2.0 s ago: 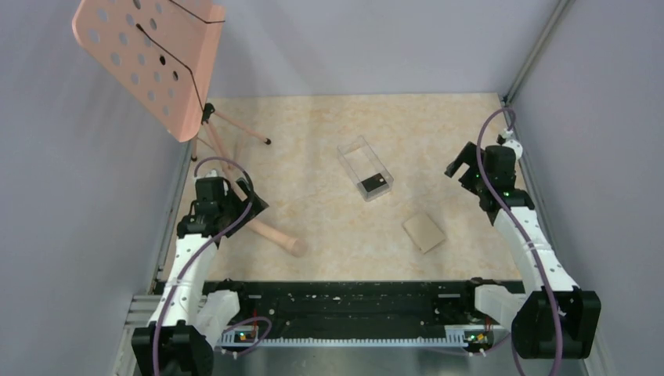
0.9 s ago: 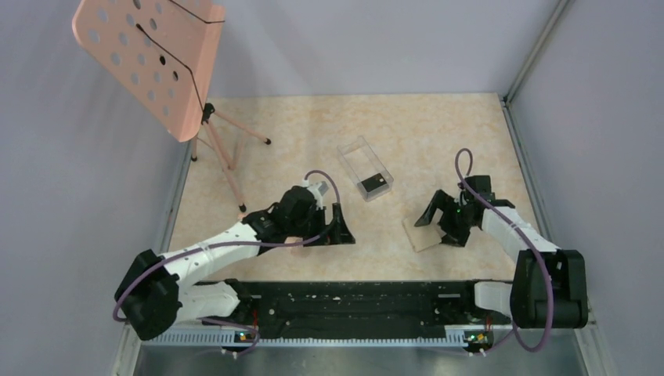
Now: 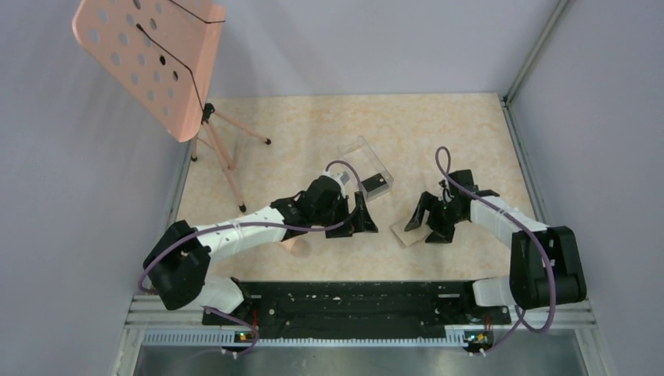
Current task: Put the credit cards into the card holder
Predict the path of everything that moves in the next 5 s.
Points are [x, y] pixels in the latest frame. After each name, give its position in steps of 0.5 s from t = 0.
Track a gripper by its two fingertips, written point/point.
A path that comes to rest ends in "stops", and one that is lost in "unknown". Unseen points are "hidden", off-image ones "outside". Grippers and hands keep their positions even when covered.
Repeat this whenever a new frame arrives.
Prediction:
beige card holder with blue sleeves: [412, 228] [392, 227] [381, 230] [376, 229] [365, 227] [350, 223] [353, 223] [364, 240] [368, 228] [368, 226] [369, 218]
robot's left gripper: [353, 234]/[376, 229] [350, 233]/[374, 229] [343, 239]/[367, 233] [358, 237]/[372, 234] [365, 228]/[365, 228] [337, 224]/[337, 224] [338, 225]/[338, 225] [355, 234]/[355, 234] [364, 228]/[364, 228] [363, 220]/[359, 231] [353, 223]/[373, 251]
robot's right gripper: [406, 230]/[425, 240] [403, 232]/[404, 232] [391, 228]/[392, 228] [385, 232]/[385, 232] [381, 222]/[391, 223] [380, 214]/[394, 218] [378, 214]/[391, 222] [375, 210]/[384, 219] [375, 224]/[380, 234] [377, 226]/[377, 226] [380, 217]/[380, 217]

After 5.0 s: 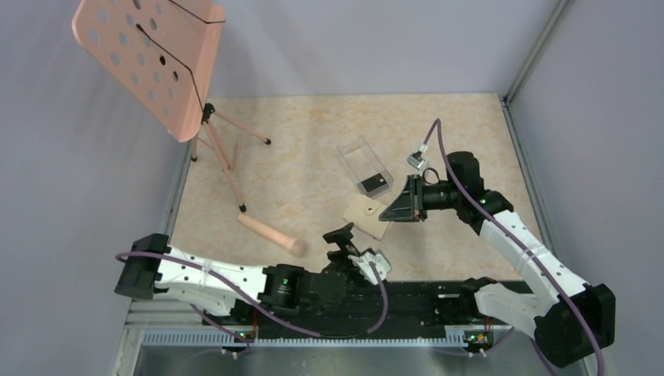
beige card holder with blue sleeves: [369, 217] [380, 212] [375, 213] [374, 210] [373, 207] [372, 198] [364, 196] [359, 219] [358, 225] stops
robot's left gripper: [353, 224]/[374, 252] [339, 223]/[366, 229] [341, 226]/[350, 220] [374, 216]/[373, 211] [381, 213]/[380, 209] [382, 219]/[382, 218] [374, 218]/[375, 218] [358, 247]/[358, 247] [359, 252]/[360, 252] stops
robot's right gripper: [381, 217]/[381, 217] [392, 213]/[392, 213] [387, 214]/[387, 215] [383, 212]/[383, 212] [383, 209]/[383, 209] [382, 202]/[382, 203] [383, 198]/[392, 205] [362, 219]/[384, 219] [358, 226]/[375, 224] [374, 226]/[385, 224] [388, 214]/[405, 213]

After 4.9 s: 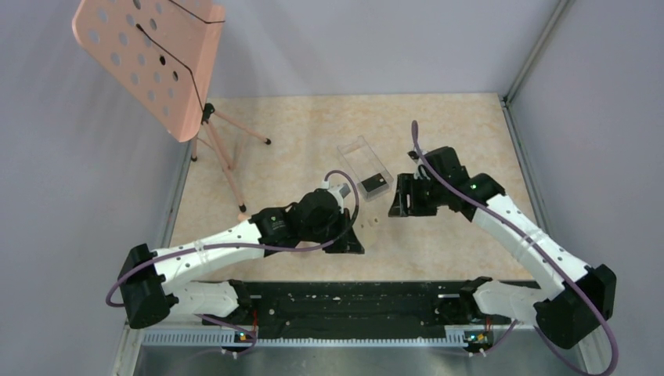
beige card holder with blue sleeves: [359, 226] [362, 228] [364, 228] [367, 228] [372, 226] [372, 234] [371, 238] [363, 235] [351, 234] stops
robot's left gripper: [362, 250]/[362, 250] [365, 253]/[365, 253] [366, 253]/[367, 253] [347, 245]/[372, 246] [317, 219]/[345, 226] [322, 213]/[341, 241] [351, 208]/[364, 241] [363, 209]/[371, 237] [357, 227]/[357, 227] [358, 226]/[358, 226] [360, 222]/[360, 222]
robot's right gripper: [390, 213]/[405, 213] [378, 228]/[387, 227] [377, 226]/[379, 225] [376, 225]/[376, 225] [372, 220]/[372, 220] [373, 222]/[373, 222] [370, 225]/[370, 224] [367, 225]/[367, 225] [365, 219]/[366, 217] [370, 223]/[373, 213] [366, 226]/[368, 220]

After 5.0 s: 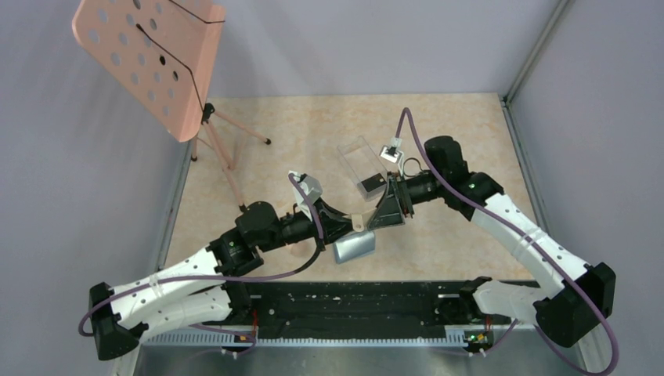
beige card holder with blue sleeves: [356, 237] [358, 239] [367, 223] [368, 223] [368, 226] [369, 230] [370, 232] [368, 233] [360, 234] [366, 252] [371, 261]
robot's left gripper: [360, 222]/[360, 222] [352, 207]/[366, 230] [313, 213]/[340, 220] [320, 229]/[346, 236] [326, 216]/[350, 224] [331, 217]/[354, 225] [347, 217]/[363, 231] [358, 225]/[358, 225] [346, 226]/[346, 226] [358, 243]/[358, 243] [367, 250]/[367, 250]
robot's right gripper: [366, 226]/[368, 220] [365, 222]/[365, 221] [375, 208]/[375, 208] [376, 209]/[376, 209] [376, 212]/[376, 212] [376, 218]/[376, 218] [377, 218]/[377, 218] [377, 217]/[377, 217] [376, 209]/[383, 203] [372, 226]/[384, 214] [368, 243]/[378, 227]

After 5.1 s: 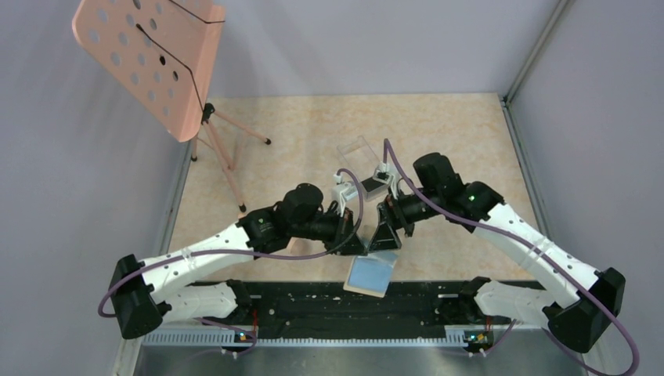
beige card holder with blue sleeves: [372, 264] [375, 261] [373, 244] [371, 233] [374, 243] [376, 238] [378, 238] [382, 247] stops
robot's left gripper: [367, 251]/[367, 251] [359, 242]/[370, 251] [357, 249]/[363, 254] [360, 247]/[360, 247] [360, 259]/[360, 259] [338, 225]/[360, 236] [340, 217]/[363, 226] [349, 226]/[372, 233] [349, 229]/[372, 236] [346, 240]/[368, 244] [366, 253]/[366, 253]
robot's right gripper: [367, 248]/[376, 232] [371, 245]/[371, 245] [371, 224]/[371, 224] [371, 222]/[379, 215] [375, 231]/[375, 230] [377, 227]/[377, 227] [383, 235]/[383, 235] [387, 242]/[390, 244] [390, 228]/[413, 240] [399, 225]/[407, 227] [397, 244]/[397, 244]

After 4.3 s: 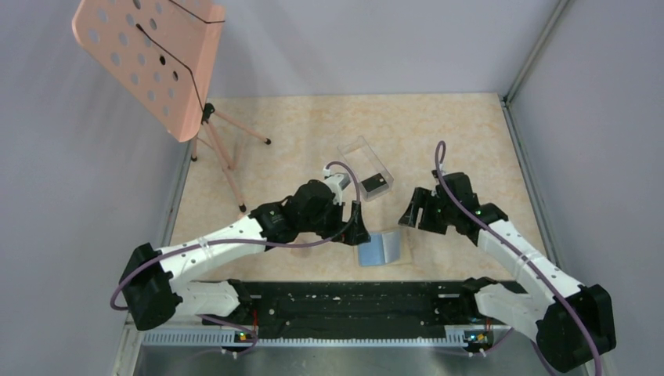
clear plastic box: [365, 168] [365, 168] [365, 168] [365, 168] [365, 168] [364, 167] [364, 166] [354, 174] [339, 193] [328, 206] [326, 207]
black credit card: [373, 183] [373, 183] [373, 183] [373, 183] [373, 183] [372, 182] [372, 181] [370, 182] [356, 198] [344, 208] [343, 207]
robot's left gripper: [345, 232]/[369, 238] [362, 250]/[366, 251] [366, 256]/[366, 256] [361, 245]/[367, 246] [343, 223]/[359, 224] [332, 235]/[346, 234] [338, 243]/[353, 243] [344, 240]/[359, 240] [341, 233]/[357, 232] [329, 222]/[347, 217] [322, 214]/[334, 210]
robot's right gripper: [401, 221]/[419, 226] [394, 241]/[394, 241] [403, 246]/[403, 246] [402, 244]/[403, 244] [386, 200]/[398, 204] [376, 190]/[393, 200] [375, 180]/[386, 188] [381, 182]/[383, 183] [368, 195]/[369, 195] [350, 204]/[356, 205] [347, 205]/[358, 207]

